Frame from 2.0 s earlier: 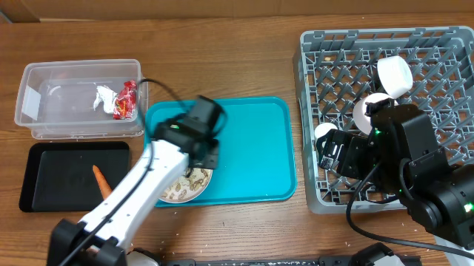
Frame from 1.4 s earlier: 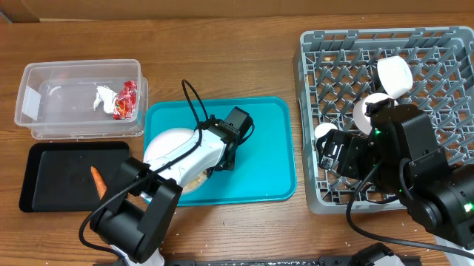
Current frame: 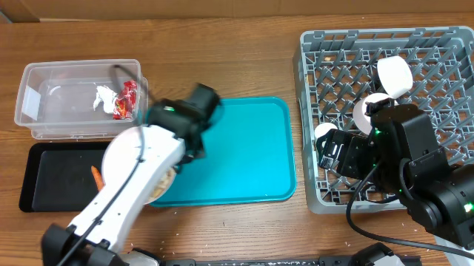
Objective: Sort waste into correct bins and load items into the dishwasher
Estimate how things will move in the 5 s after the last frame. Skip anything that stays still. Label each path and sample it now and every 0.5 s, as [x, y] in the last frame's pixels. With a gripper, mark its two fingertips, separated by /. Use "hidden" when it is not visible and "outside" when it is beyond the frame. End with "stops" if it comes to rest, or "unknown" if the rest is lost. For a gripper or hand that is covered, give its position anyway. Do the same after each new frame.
pale pink plate: [139, 166] [91, 157] [88, 158] [76, 150] [117, 123] [198, 87] [279, 50] [317, 75] [330, 87] stops
rice and peanut shell scraps: [150, 180] [101, 169] [92, 182] [85, 186] [82, 184] [82, 183] [81, 181] [81, 181] [81, 181] [81, 181] hidden
robot's left gripper: [174, 156]/[174, 156] [120, 134]/[121, 134] [98, 139]/[98, 138] [67, 142]/[67, 142] [72, 140]/[72, 140] [131, 112]/[131, 112] [284, 60]/[284, 60] [313, 72]/[313, 72] [285, 96]/[306, 88] [176, 100]/[223, 109] [148, 110]/[198, 118]
robot's right gripper: [319, 142]/[361, 153] [320, 146]/[363, 157] [321, 147]/[363, 158] [320, 146]/[363, 157] [320, 145]/[362, 155] [319, 138]/[361, 149] [322, 141]/[363, 153] [323, 146]/[364, 159] [322, 134]/[363, 143] [315, 122]/[357, 118] [312, 123]/[354, 118]

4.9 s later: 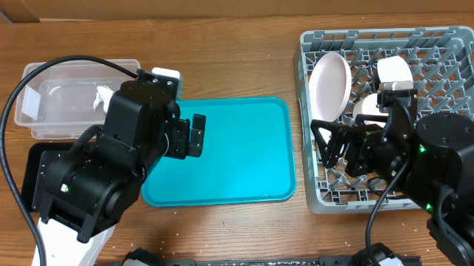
robot's left gripper: [148, 110]/[198, 118] [154, 108]/[203, 116] [164, 106]/[210, 115] [173, 106]/[215, 116] [177, 108]/[218, 118] [177, 108]/[218, 118] [166, 107]/[211, 116] [113, 90]/[167, 97] [107, 146]/[157, 149] [125, 151]/[168, 154] [130, 155]/[171, 158]
robot's right gripper: [313, 123]/[355, 118] [320, 119]/[366, 108] [317, 157]/[357, 146] [313, 172]/[349, 161] [311, 163]/[346, 151] stops

